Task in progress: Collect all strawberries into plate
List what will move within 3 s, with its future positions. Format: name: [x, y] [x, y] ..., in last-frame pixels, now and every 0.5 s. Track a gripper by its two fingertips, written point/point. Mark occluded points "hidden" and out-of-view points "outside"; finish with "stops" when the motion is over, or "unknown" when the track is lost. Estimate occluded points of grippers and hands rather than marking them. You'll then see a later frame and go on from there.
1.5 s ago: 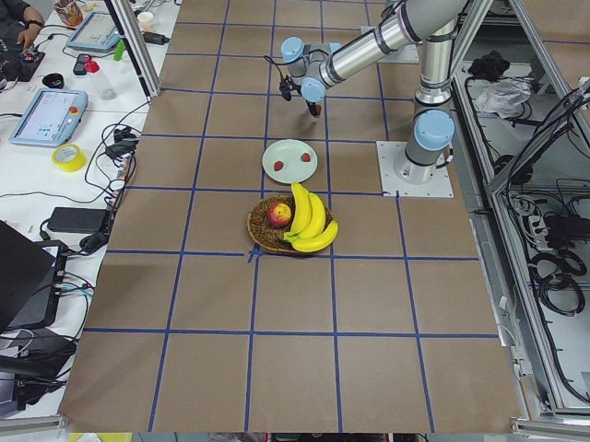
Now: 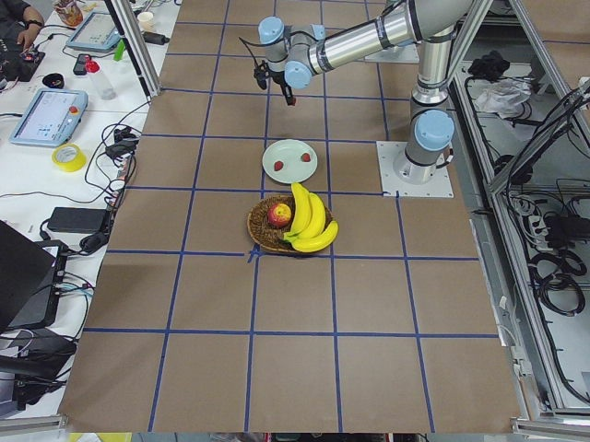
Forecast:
red strawberry: [292, 101] [289, 122] [286, 143] [285, 159] [291, 164] [296, 168] [301, 171]
robot's left gripper: [290, 106]/[288, 100] [279, 135]/[278, 129] [281, 151]/[280, 145] [278, 154]/[275, 137] [268, 131]/[265, 113] [271, 100]/[270, 82] [284, 74]/[286, 57]

